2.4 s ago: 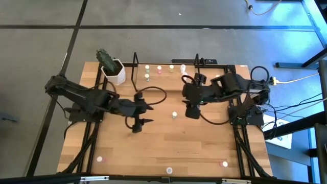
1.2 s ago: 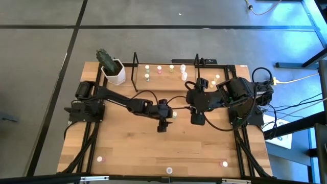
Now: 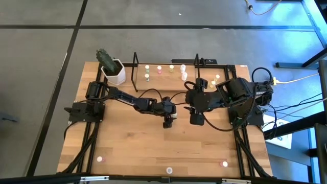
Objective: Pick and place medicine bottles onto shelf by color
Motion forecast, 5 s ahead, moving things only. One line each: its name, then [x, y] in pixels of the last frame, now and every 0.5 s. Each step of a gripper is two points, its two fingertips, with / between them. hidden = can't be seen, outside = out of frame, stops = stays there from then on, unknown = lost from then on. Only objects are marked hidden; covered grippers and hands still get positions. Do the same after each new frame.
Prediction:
green bottle with white cap: [174, 116] [174, 116] [174, 116] [174, 116] [174, 116] [174, 116] [169, 110] [160, 100] [152, 93] hidden hidden
robot's left gripper: [176, 110]/[176, 118] [175, 110]/[176, 119] [175, 109]/[176, 116] [175, 113]/[176, 118] [175, 114]/[176, 117] [175, 114]/[175, 117] [171, 109]/[171, 112] [161, 98]/[162, 101] [148, 90]/[151, 93] [144, 81]/[147, 83] [150, 82]/[152, 85]
robot's right gripper: [185, 107]/[186, 97] [185, 107]/[186, 97] [185, 108]/[186, 97] [185, 107]/[186, 97] [185, 107]/[186, 97] [185, 107]/[186, 97] [185, 107]/[186, 97] [184, 104]/[186, 94] [182, 95]/[186, 85] [182, 90]/[187, 81] [182, 90]/[187, 81]

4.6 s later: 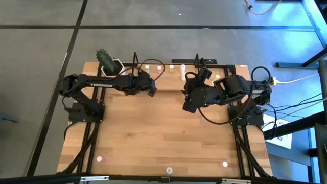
robot's left gripper: [145, 81]/[148, 83] [150, 82]/[152, 85] [151, 84]/[152, 87] [151, 84]/[152, 87] [151, 84]/[152, 87] [152, 84]/[152, 87] [152, 80]/[153, 83] [148, 80]/[151, 82] [143, 86]/[147, 87] stops
robot's right gripper: [182, 90]/[187, 81] [182, 90]/[187, 81] [182, 90]/[187, 81] [181, 98]/[185, 88] [180, 103]/[183, 93] stops

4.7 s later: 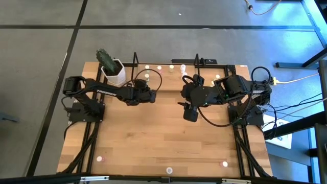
robot's left gripper: [144, 85]/[147, 86] [144, 84]/[147, 85] [144, 83]/[147, 84] [143, 83]/[148, 85] [143, 84]/[149, 86] [142, 84]/[147, 86] [142, 88]/[147, 92] [135, 112]/[137, 119] [127, 125]/[128, 132] stops
robot's right gripper: [178, 103]/[181, 93] [178, 103]/[181, 93] [178, 103]/[181, 93] [178, 103]/[181, 93] [178, 103]/[181, 93] [178, 103]/[181, 93] [177, 103]/[180, 93] [177, 103]/[180, 93] [175, 102]/[178, 92] [179, 120]/[178, 109] [180, 142]/[177, 133]

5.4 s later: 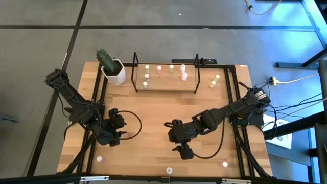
robot's left gripper: [126, 125]/[127, 132] [126, 126]/[126, 134] [126, 128]/[126, 135] [126, 135]/[125, 143] [130, 141]/[127, 149] [130, 144]/[126, 152] stops
robot's right gripper: [173, 151]/[170, 141] [179, 161]/[175, 152] [171, 166]/[167, 156] [171, 169]/[166, 160] [171, 169]/[166, 160] [171, 169]/[166, 160] [171, 169]/[166, 160] [171, 169]/[166, 160] [169, 166]/[166, 157] [166, 161]/[164, 151] [168, 163]/[164, 152]

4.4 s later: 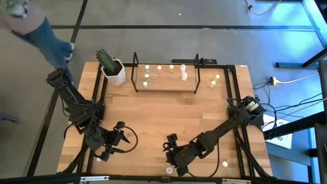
robot's left gripper: [130, 144]/[126, 152] [130, 144]/[126, 152] [130, 144]/[126, 152] [130, 144]/[126, 152] [130, 144]/[126, 152] [130, 144]/[126, 152] [130, 144]/[126, 152] [130, 144]/[126, 152] [130, 144]/[126, 152] [130, 144]/[126, 152] [136, 130]/[136, 138]
robot's right gripper: [166, 161]/[163, 151] [167, 162]/[164, 152] [168, 166]/[165, 152] [168, 166]/[166, 152] [172, 173]/[169, 159] [171, 179]/[168, 166] [169, 174]/[167, 164] [168, 171]/[167, 165] [164, 161]/[164, 155] [162, 143]/[163, 138] [170, 116]/[173, 112]

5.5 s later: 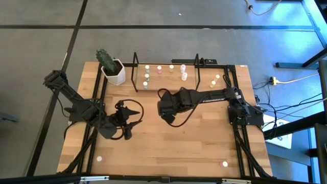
robot's left gripper: [140, 113]/[142, 121] [141, 111]/[143, 118] [141, 111]/[143, 119] [141, 110]/[143, 117] [141, 103]/[144, 110] [141, 100]/[145, 106] [142, 97]/[146, 103] stops
robot's right gripper: [172, 107]/[175, 102] [169, 104]/[173, 99] [176, 101]/[179, 96] [190, 96]/[194, 91] [179, 98]/[183, 93] [174, 87]/[178, 84] [176, 85]/[181, 83] [176, 93]/[178, 88] [179, 91]/[179, 86] [181, 89]/[181, 84] [177, 85]/[179, 80]

